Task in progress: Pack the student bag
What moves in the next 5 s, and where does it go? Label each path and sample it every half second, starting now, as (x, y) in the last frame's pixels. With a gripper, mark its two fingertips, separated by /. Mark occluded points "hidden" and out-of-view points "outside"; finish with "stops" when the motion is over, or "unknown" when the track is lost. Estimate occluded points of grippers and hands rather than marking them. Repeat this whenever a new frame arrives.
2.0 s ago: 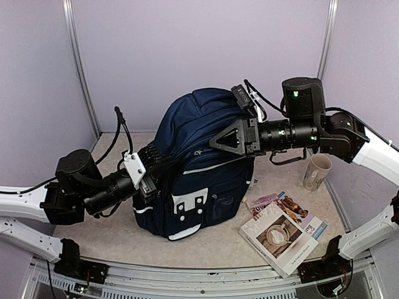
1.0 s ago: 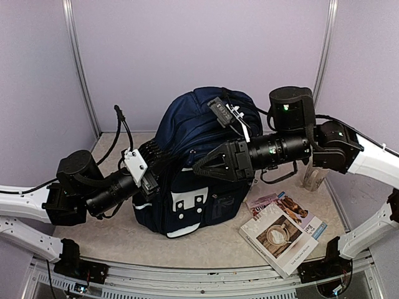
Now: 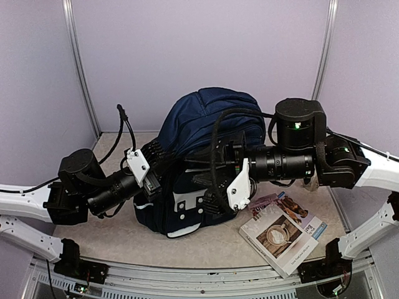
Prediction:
navy blue backpack: (199, 163) (200, 163) (200, 162) (198, 162) (195, 163) (191, 168) (190, 171) (190, 172) (185, 173) (180, 173) (167, 165)
robot's left gripper: (179, 154)/(180, 156) (180, 155)/(181, 157) (180, 155)/(181, 157) (168, 151)/(169, 154) (152, 154)/(153, 156) (139, 153)/(150, 172) (158, 126)/(178, 154) (173, 134)/(186, 160) (159, 139)/(160, 142) (145, 141)/(146, 143) (135, 124)/(137, 126)
robot's right gripper: (192, 178)/(187, 158) (191, 167)/(188, 157) (190, 162)/(190, 161) (227, 149)/(227, 148) (256, 149)/(256, 149) (246, 152)/(246, 151) (245, 158)/(244, 157) (244, 158)/(244, 157) (246, 165)/(246, 164) (242, 173)/(242, 172) (241, 174)/(244, 153)

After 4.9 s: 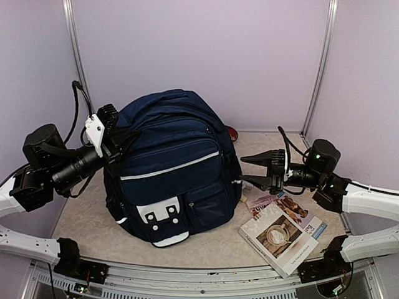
navy blue backpack: (171, 168) (155, 157) (154, 158) (154, 160) (153, 162) (145, 153) (129, 151) (123, 158) (123, 160) (124, 160) (126, 161)
orange-capped pastel highlighter: hidden (204, 190) (204, 190) (204, 190) (204, 190) (204, 190) (204, 190) (204, 190) (204, 190) (204, 190) (198, 172)
robot's left gripper: (137, 128)/(139, 130) (133, 120)/(135, 122) (134, 121)/(136, 123) (136, 125)/(138, 127) (129, 123)/(131, 125) (126, 116)/(128, 118) (103, 110)/(106, 111) (94, 120)/(96, 121) (98, 122)/(101, 124) (98, 123)/(100, 124) (104, 125)/(106, 126)
robot's right gripper: (239, 177)/(241, 160) (240, 134)/(245, 118) (175, 149)/(176, 116) (174, 174)/(170, 161) (189, 188)/(188, 187) (206, 178)/(204, 141) (210, 147)/(222, 135) (195, 184)/(204, 177) (198, 195)/(206, 188) (203, 196)/(208, 191) (200, 186)/(203, 184)

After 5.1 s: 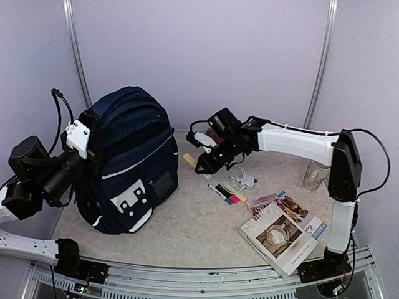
navy blue backpack: (127, 161) (132, 162) (132, 162) (132, 162) (132, 162) (136, 162) stops
orange-capped pastel highlighter: (196, 166) (174, 109) (135, 154) hidden hidden hidden hidden hidden hidden hidden hidden
white marker with teal cap: (220, 194) (220, 194) (220, 194) (220, 194) (220, 194) (220, 194) (221, 194) (221, 194) (220, 194) (216, 190) (212, 185)
robot's left gripper: (106, 126)/(108, 128) (111, 131)/(113, 133) (110, 132)/(112, 134) (109, 131)/(111, 133) (110, 131)/(112, 132) (116, 132)/(118, 133) stops
robot's right gripper: (198, 170)/(200, 168) (156, 117)/(156, 110) (138, 156)/(135, 133) (168, 128)/(175, 112) (203, 180)/(211, 175) (215, 194)/(220, 191) (217, 198)/(221, 195) (214, 189)/(221, 185) (218, 194)/(223, 191) (216, 201)/(220, 198) (215, 198)/(216, 197)

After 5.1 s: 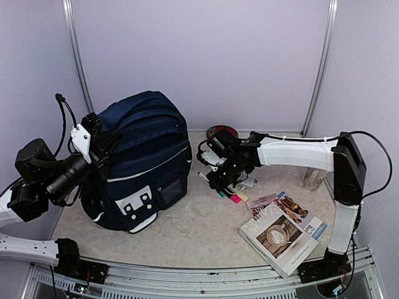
white marker with teal cap: (211, 184) (178, 110) (152, 133) hidden hidden hidden hidden hidden hidden hidden hidden
black highlighter with pink cap: (229, 193) (229, 193) (229, 193) (229, 193) (229, 193) (229, 193) (228, 194) (220, 186) (209, 175) (165, 125) hidden
robot's right gripper: (211, 186)/(212, 185) (179, 108)/(179, 106) (151, 144)/(151, 142) (156, 138)/(159, 123) (210, 157)/(221, 151) (228, 202)/(238, 196) (231, 202)/(238, 197) (224, 196)/(228, 193) (208, 182)/(210, 179) (165, 125)/(165, 118) (154, 150)/(157, 128)

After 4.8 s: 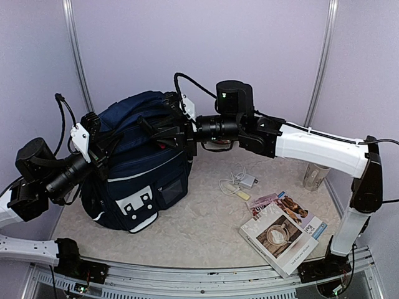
pale yellow highlighter: (238, 191) (238, 191) (238, 191) (238, 191) (238, 193) (238, 194) (239, 180) (215, 138) (138, 125) hidden hidden
robot's right gripper: (151, 138)/(152, 130) (161, 142)/(167, 119) (231, 160)/(239, 157) (241, 202)/(250, 197) (234, 196)/(242, 189) (235, 200)/(240, 196) (239, 191)/(243, 189) (220, 143)/(224, 139) (142, 147)/(142, 140) (151, 156)/(155, 125) (232, 148)/(250, 134)

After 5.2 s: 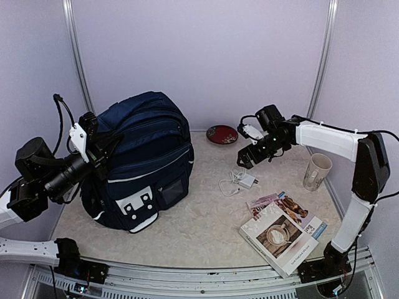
white charger with cable: (241, 181) (241, 181) (241, 180) (240, 176) (236, 155) (216, 121) (180, 105) (152, 130) (153, 153) (153, 161) (152, 161)
robot's right gripper: (237, 164)/(254, 154) (233, 179)/(249, 169) (238, 187)/(250, 178) (241, 184)/(248, 178) (239, 168)/(247, 162) (234, 109)/(240, 103) (191, 85)/(196, 73) (152, 136)/(156, 121) (158, 162)/(160, 147) (158, 152)/(164, 123) (153, 167)/(158, 148)

